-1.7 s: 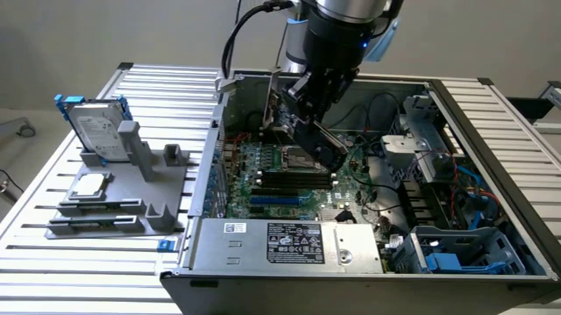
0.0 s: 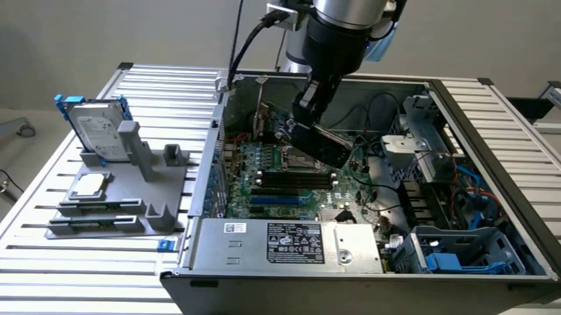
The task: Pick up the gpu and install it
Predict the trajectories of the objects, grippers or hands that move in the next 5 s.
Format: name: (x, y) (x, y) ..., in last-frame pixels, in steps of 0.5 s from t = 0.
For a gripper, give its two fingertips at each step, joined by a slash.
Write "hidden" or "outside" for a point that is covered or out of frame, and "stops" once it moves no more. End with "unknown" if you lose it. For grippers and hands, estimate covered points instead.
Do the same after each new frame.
graphics card with black heatsink: (305, 136) (305, 138) (304, 140) (305, 142) (306, 143) (307, 145) (307, 147) (305, 149) (302, 153) (297, 159) (293, 164)
gripper: (308, 129)/(304, 135) (307, 129)/(304, 136) (306, 131)/(304, 138) (306, 134)/(305, 141) (308, 135)/(307, 142) (310, 137)/(310, 144) (310, 141)/(310, 148) (309, 143)/(309, 150) (304, 144)/(304, 151) (301, 149)/(301, 157) (299, 158)/(300, 166)

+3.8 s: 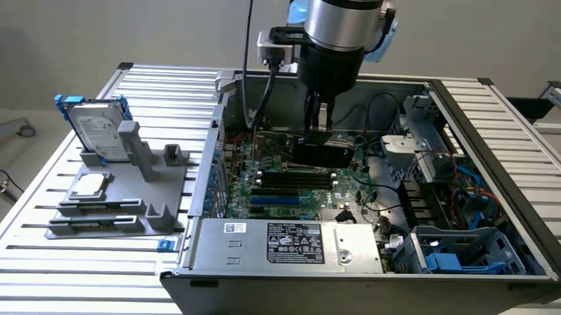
graphics card with black heatsink: (304, 151) (299, 156) (294, 162) (290, 168) (285, 173) (283, 174) (282, 176) (280, 178) (278, 179) stops
gripper: (307, 143)/(308, 150) (302, 147)/(302, 154) (300, 155)/(301, 163) (297, 162)/(297, 171) (287, 166)/(287, 175) (285, 167)/(285, 176) (284, 169)/(284, 177) (283, 171)/(283, 179) (282, 173)/(282, 181) stops

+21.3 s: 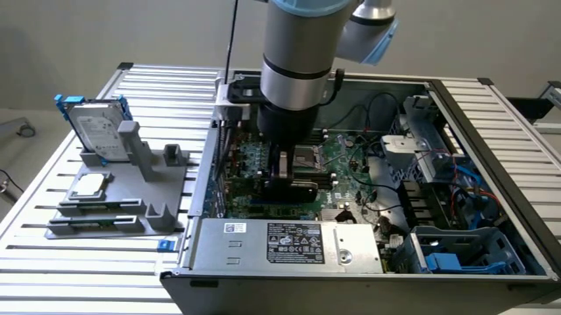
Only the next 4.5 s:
gripper: (274, 171)/(275, 189) (274, 163)/(275, 181) (275, 161)/(275, 175) (275, 166)/(275, 170) (275, 167)/(275, 168) (275, 167)/(275, 167) (275, 167)/(275, 167) (274, 170)/(274, 170) (272, 173)/(272, 173) (271, 175)/(271, 175)

